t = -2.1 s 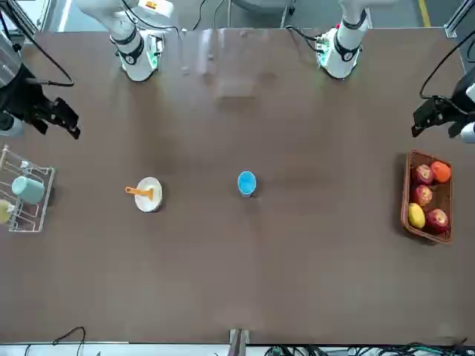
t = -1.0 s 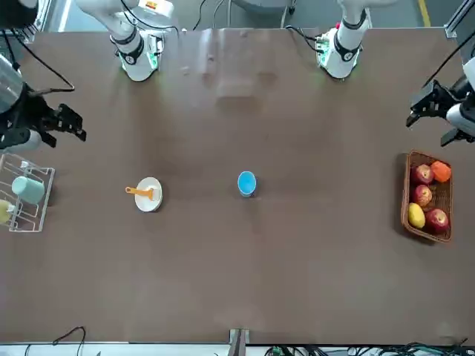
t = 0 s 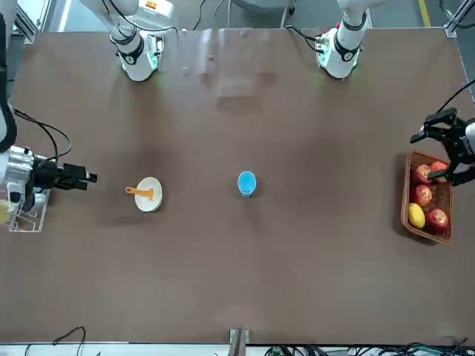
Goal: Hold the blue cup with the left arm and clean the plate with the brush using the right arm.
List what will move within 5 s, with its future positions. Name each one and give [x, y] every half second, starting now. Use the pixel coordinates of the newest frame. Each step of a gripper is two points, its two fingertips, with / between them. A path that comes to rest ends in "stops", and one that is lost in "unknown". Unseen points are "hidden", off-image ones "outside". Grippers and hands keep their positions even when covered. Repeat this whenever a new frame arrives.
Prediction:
orange brush: [141, 193] [141, 193] [141, 193] [141, 193] [141, 193] [141, 193] [141, 193] [141, 193] [142, 194] [139, 197] [134, 201]
left gripper: [96, 182]/[97, 176] [112, 198]/[115, 192] [123, 195]/[126, 188] [131, 191]/[134, 183] [134, 188]/[138, 180] [133, 189]/[137, 181] [134, 191]/[139, 183] [133, 191]/[138, 184] [132, 191]/[137, 186] [129, 194]/[132, 189] [123, 200]/[125, 194]
right gripper: [410, 142]/[428, 177] [385, 156]/[388, 195] [352, 167]/[352, 201] [323, 176]/[321, 207] [291, 174]/[288, 203] [273, 173]/[270, 201] [265, 177]/[263, 205] [262, 179]/[260, 207] [253, 176]/[252, 204] [251, 176]/[249, 203] [248, 176]/[247, 201]

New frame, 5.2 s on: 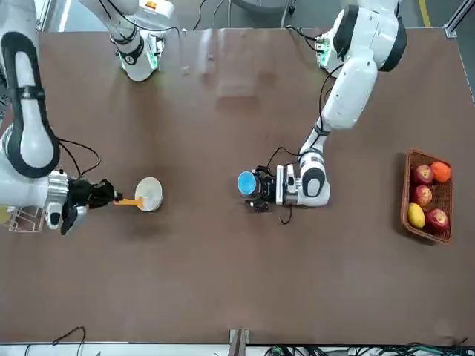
orange brush: [132, 202] [159, 204] [209, 193] [230, 180] [245, 172] [248, 170] [248, 172] [247, 177] [246, 180] stops
left gripper: [120, 202]/[122, 196] [147, 201]/[150, 196] [202, 187]/[205, 182] [226, 174]/[230, 171] [243, 166]/[246, 164] [246, 164]/[249, 163] [246, 166]/[250, 164] [245, 171]/[249, 169] [245, 174]/[248, 172] stops

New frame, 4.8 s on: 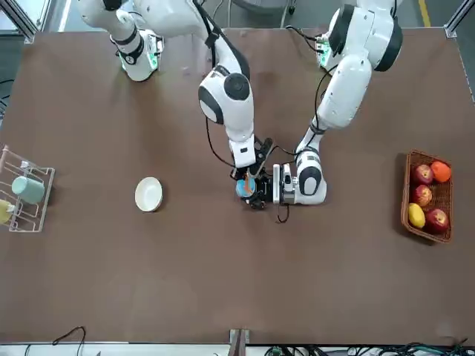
orange brush: [247, 182] [243, 182] [248, 182] [248, 183] [246, 183] [247, 184] [246, 186] [240, 187] [226, 191] [200, 199] [176, 199]
left gripper: [244, 176]/[248, 174] [240, 175]/[244, 174] [244, 176]/[249, 174] [245, 177]/[249, 175] [242, 177]/[246, 175] [243, 177]/[247, 175] [242, 179]/[246, 178] [236, 181]/[239, 179] [219, 184]/[223, 181] [189, 191]/[193, 187] [165, 192]/[168, 186]

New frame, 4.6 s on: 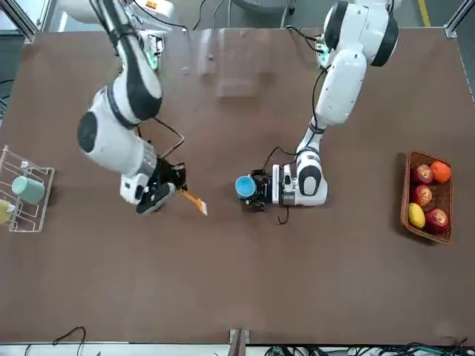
orange brush: [194, 201] [172, 198] [149, 195] [140, 192] [140, 189] [140, 186] [141, 188] [141, 192] stops
left gripper: [183, 193]/[187, 188] [160, 191]/[164, 186] [136, 190]/[140, 183] [127, 188]/[131, 181] [128, 185]/[131, 179] [128, 183]/[132, 177] [130, 185]/[134, 179] [130, 187]/[136, 179] [121, 191]/[130, 178] [98, 200]/[112, 185] [106, 194]/[128, 184]
right gripper: [243, 182]/[241, 200] [244, 179]/[242, 201] [244, 177]/[242, 202] [245, 176]/[243, 203] [248, 176]/[246, 203] [250, 176]/[248, 204] [256, 178]/[255, 206] [269, 182]/[268, 210] [293, 186]/[295, 216] [320, 186]/[327, 218] [343, 183]/[360, 210]

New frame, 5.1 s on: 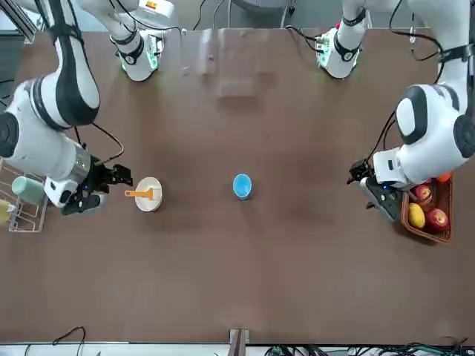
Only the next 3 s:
left gripper: [109, 191]/[133, 183] [99, 152]/[104, 155] [89, 147]/[93, 147] [78, 142]/[82, 140] [68, 137]/[70, 132] stops
right gripper: [347, 182]/[367, 208] [365, 177]/[390, 185] [379, 173]/[408, 179] [393, 168]/[425, 173] [407, 163]/[442, 166] [404, 162]/[439, 165] [402, 162]/[436, 164]

